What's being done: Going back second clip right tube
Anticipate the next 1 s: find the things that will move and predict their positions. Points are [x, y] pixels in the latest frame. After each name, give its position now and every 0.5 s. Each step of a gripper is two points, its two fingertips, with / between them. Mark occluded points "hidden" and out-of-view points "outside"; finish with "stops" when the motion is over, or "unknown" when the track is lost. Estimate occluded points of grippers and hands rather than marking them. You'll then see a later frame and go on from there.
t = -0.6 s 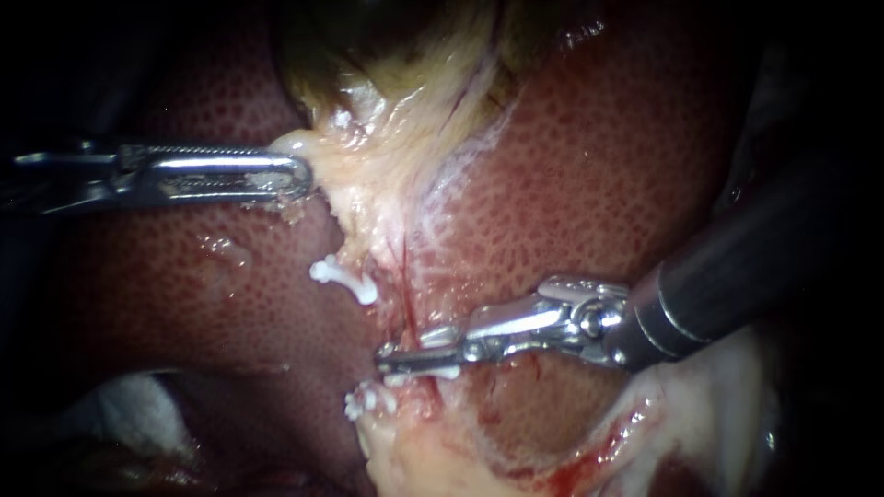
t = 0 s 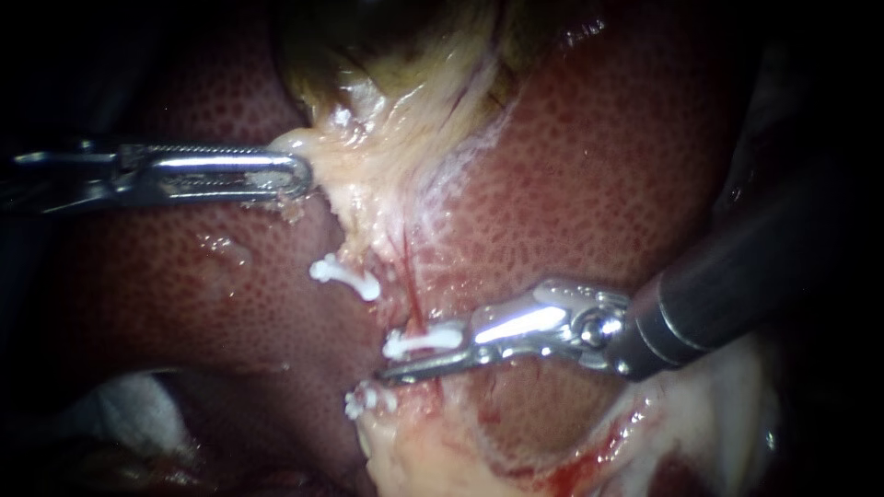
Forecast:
right gripper: [388, 344]/[380, 377] [398, 291]/[387, 352] [481, 260]/[482, 326]

